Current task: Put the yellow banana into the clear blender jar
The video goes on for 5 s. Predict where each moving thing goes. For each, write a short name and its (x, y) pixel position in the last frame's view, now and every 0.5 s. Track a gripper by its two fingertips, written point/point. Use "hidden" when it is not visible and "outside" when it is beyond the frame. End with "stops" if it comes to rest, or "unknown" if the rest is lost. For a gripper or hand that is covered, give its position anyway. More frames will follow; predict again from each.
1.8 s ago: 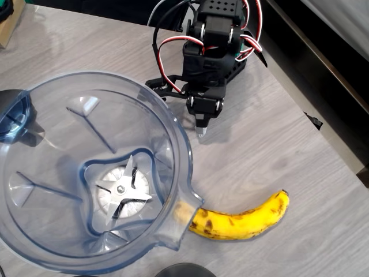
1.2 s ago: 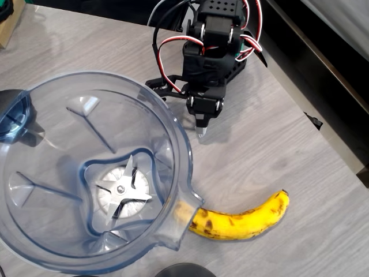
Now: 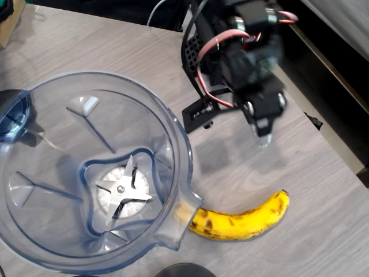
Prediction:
yellow banana with brown spots: (235, 223) (235, 223) (235, 223) (235, 223) (235, 223) (235, 222) (236, 220) (262, 216) (311, 188) (282, 128) (221, 60)
gripper: (260, 147)/(260, 147) (261, 196)/(264, 205) (253, 194)/(261, 219) (269, 196)/(282, 224) (261, 203)/(271, 230) (265, 203)/(274, 222) (266, 200)/(271, 211) (295, 198)/(302, 209) (353, 166)/(367, 174) outside outside

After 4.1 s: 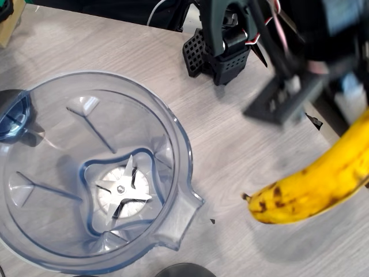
yellow banana with brown spots: (326, 178) (265, 110) (205, 42) (168, 80) (136, 145) (105, 209) (82, 215) stops
gripper: outside outside outside (158, 70)/(155, 50) (116, 195)/(106, 198) (126, 203)/(100, 220) (141, 168)/(108, 179) (221, 97)/(221, 99) (206, 126)/(206, 126) (198, 134)/(198, 134) (196, 135)/(196, 135)

